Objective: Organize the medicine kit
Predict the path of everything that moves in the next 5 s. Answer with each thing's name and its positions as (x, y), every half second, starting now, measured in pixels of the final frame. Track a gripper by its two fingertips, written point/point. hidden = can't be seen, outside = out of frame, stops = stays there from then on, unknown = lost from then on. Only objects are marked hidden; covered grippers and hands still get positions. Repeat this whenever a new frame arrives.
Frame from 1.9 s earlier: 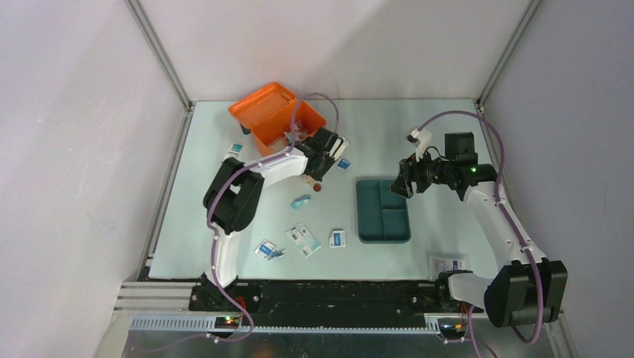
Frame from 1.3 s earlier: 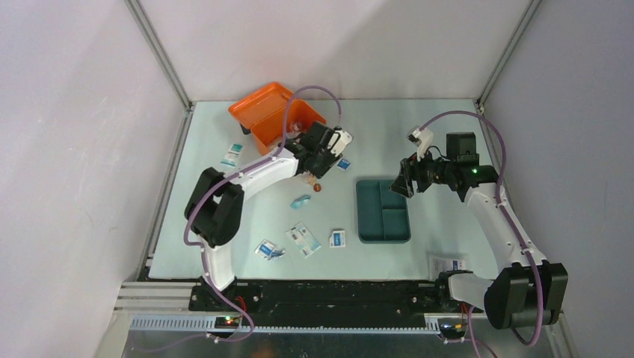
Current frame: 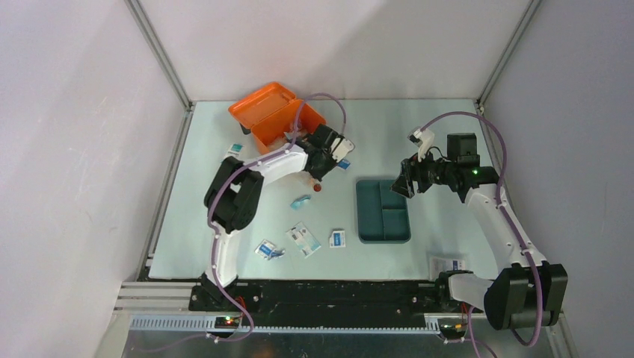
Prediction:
orange medicine box: (280, 129) (280, 129) (280, 129) (280, 129) (280, 129) (280, 129) (280, 129) (280, 129) (282, 128) (290, 128) (323, 143)
clear plastic bag of supplies: (311, 172) (304, 149) (289, 139) (288, 140) (289, 139) (289, 138) (289, 138) (289, 138) (290, 138) (297, 139) (320, 158)
small blue square sachet: (344, 164) (344, 164) (344, 164) (344, 164) (344, 164) (344, 164) (344, 164) (344, 164) (344, 164) (345, 166) (357, 175)
slim light blue tube: hidden (322, 157) (322, 157) (322, 157) (322, 157) (322, 157) (322, 157) (322, 157) (322, 157) (323, 162) (334, 196)
robot's left gripper: (320, 175)/(320, 175) (319, 148)/(319, 148) (296, 126)/(296, 126) (297, 137)/(297, 137) (289, 123)/(292, 126) (261, 103)/(281, 114) (222, 127)/(251, 125) (241, 147)/(261, 140) (257, 155)/(268, 147) (268, 145)/(275, 141) (292, 143)/(293, 143)
robot's right gripper: (390, 187)/(401, 177) (390, 187)/(401, 177) (392, 188)/(404, 179) (394, 186)/(407, 176) (395, 185)/(407, 175) (390, 187)/(403, 177) (387, 188)/(399, 178) (375, 185)/(387, 176) (376, 193)/(391, 187) stops

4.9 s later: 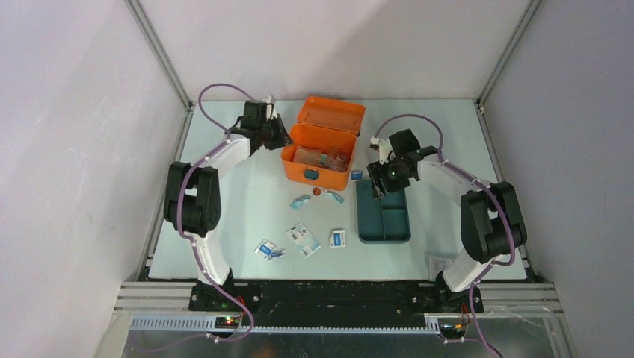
orange medicine box: (323, 143) (325, 139) (329, 133) (338, 131) (330, 138) (308, 130) (312, 134) stops
clear plastic bag of supplies: (320, 158) (324, 154) (327, 147) (335, 145) (328, 152) (308, 144) (311, 148) stops
robot's left gripper: (290, 143)/(292, 142) (294, 144)/(295, 144) (295, 134)/(295, 133) (313, 134)/(314, 134) (303, 145)/(303, 145) (278, 133)/(278, 133) (282, 136)/(282, 136) (268, 127)/(285, 125) (253, 120)/(279, 129) (265, 148)/(288, 156) (296, 158)/(310, 169)
robot's right gripper: (374, 196)/(388, 191) (379, 193)/(394, 187) (377, 194)/(391, 188) (377, 193)/(392, 188) (378, 193)/(392, 188) (372, 203)/(385, 196) (374, 206)/(382, 201) (374, 206)/(383, 202) (380, 215)/(390, 210) (382, 223)/(385, 221) (388, 216)/(388, 216)

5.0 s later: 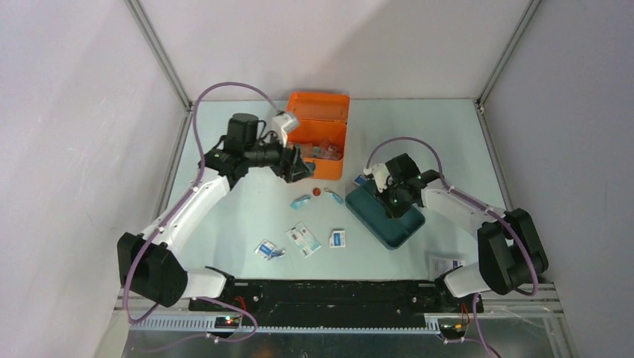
teal divided tray: (385, 215) (383, 224) (382, 227) (382, 228) (382, 229) (382, 230) (361, 178) (314, 120) (310, 122) (312, 128) (313, 133)
robot's left gripper: (301, 160)/(313, 172) (325, 163)/(329, 184) (320, 182)/(321, 201) (364, 211)/(362, 220) (377, 224)/(376, 231) (377, 230)/(377, 230) (368, 170)/(368, 170) (304, 118)/(304, 118) (304, 122)/(304, 122) (307, 127)/(307, 127) (307, 134)/(307, 134)
robot's right gripper: (388, 216)/(388, 216) (387, 223)/(387, 223) (393, 221)/(396, 205) (435, 182)/(451, 177) (437, 175)/(452, 174) (437, 175)/(451, 174) (442, 173)/(456, 173) (436, 179)/(449, 179) (434, 181)/(447, 181) stops

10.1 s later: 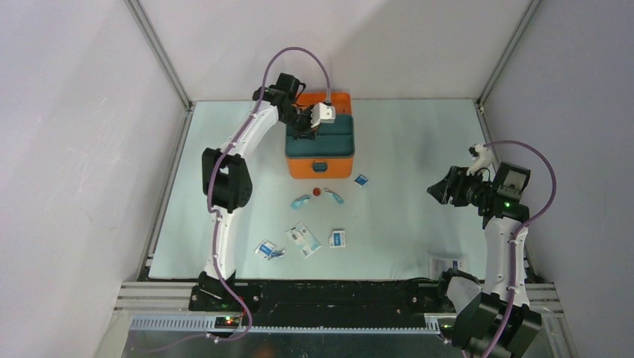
robot's left gripper: (316, 139)/(316, 139) (315, 140)/(315, 140) (314, 142)/(314, 142) (315, 142)/(315, 142) (320, 142)/(320, 142) (321, 146)/(321, 146) (317, 137)/(317, 147) (285, 130)/(297, 140) (256, 170)/(276, 175) (265, 188)/(285, 187) (268, 189)/(286, 186)
robot's right gripper: (429, 188)/(442, 188) (428, 189)/(441, 188) (427, 189)/(441, 189) (427, 189)/(441, 189) (427, 189)/(441, 189) (427, 189)/(441, 189) (421, 190)/(435, 188) (361, 188)/(371, 177) (333, 221)/(336, 208) (333, 244)/(334, 231) (340, 241)/(341, 229)

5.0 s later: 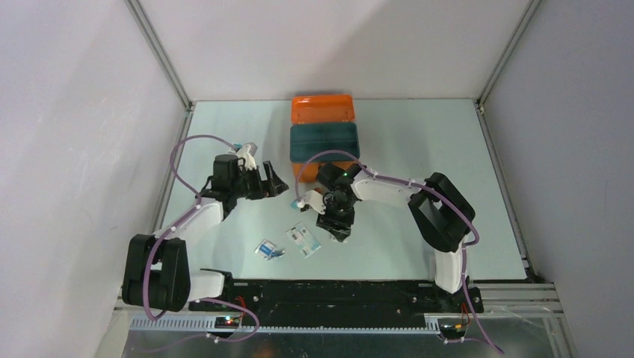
small blue square sachet: hidden hidden hidden hidden hidden (362, 180) (362, 180) hidden hidden (358, 169) (352, 148)
white and blue wipe packet: (339, 234) (339, 233) (338, 235) (338, 228) (346, 206) (360, 200) stops
robot's left gripper: (268, 189)/(286, 186) (268, 186)/(286, 183) (269, 186)/(287, 183) (269, 185)/(287, 182) (269, 177)/(286, 176) stops
robot's right gripper: (340, 240)/(342, 228) (340, 229)/(342, 215) (341, 234)/(343, 223) (342, 229)/(342, 229) (344, 182)/(344, 182) (352, 124)/(352, 124) (368, 191)/(375, 181) (369, 192)/(370, 180) (362, 180)/(362, 173) (373, 188)/(373, 188) (352, 149)/(352, 149)

